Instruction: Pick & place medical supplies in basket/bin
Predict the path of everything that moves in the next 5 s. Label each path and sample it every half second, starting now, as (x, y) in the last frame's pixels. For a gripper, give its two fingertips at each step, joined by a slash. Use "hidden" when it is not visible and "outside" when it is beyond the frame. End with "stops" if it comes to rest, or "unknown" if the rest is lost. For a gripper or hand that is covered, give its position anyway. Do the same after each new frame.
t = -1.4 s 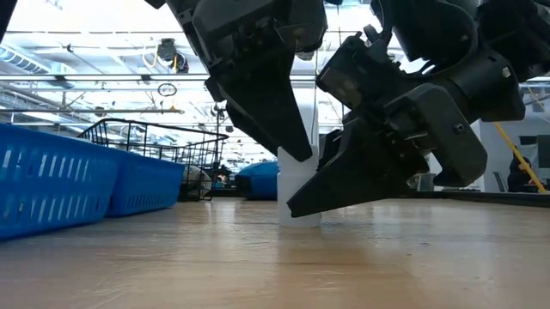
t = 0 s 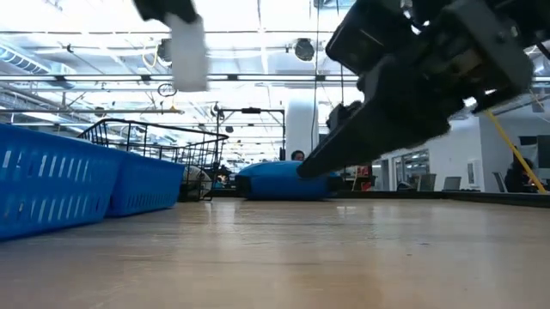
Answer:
robot's left gripper: (206, 43)/(205, 30) outside outside (18, 155)/outside (65, 33)/outside outside outside outside (93, 1)/outside (104, 31)/outside (108, 38)/outside
robot's right gripper: (315, 163)/(305, 171) (313, 154)/(303, 163) (311, 152)/(302, 161) (311, 152)/(302, 161) (311, 152)/(302, 161) (311, 152)/(302, 161) (311, 152)/(302, 161) (328, 44)/(319, 63) outside outside (437, 35)/(422, 50)

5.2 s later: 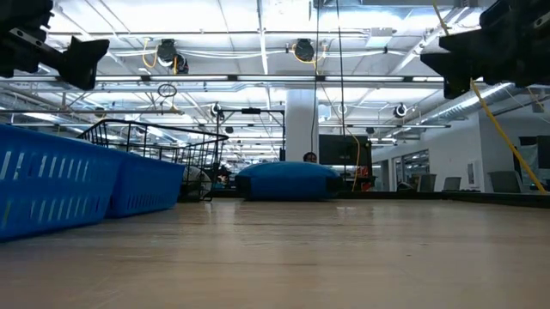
robot's left gripper: (108, 42)/(48, 2) (107, 55)/(49, 17) (108, 51)/(49, 20) stops
robot's right gripper: (436, 48)/(422, 61) (443, 97)/(428, 106) (445, 109)/(431, 116) stops

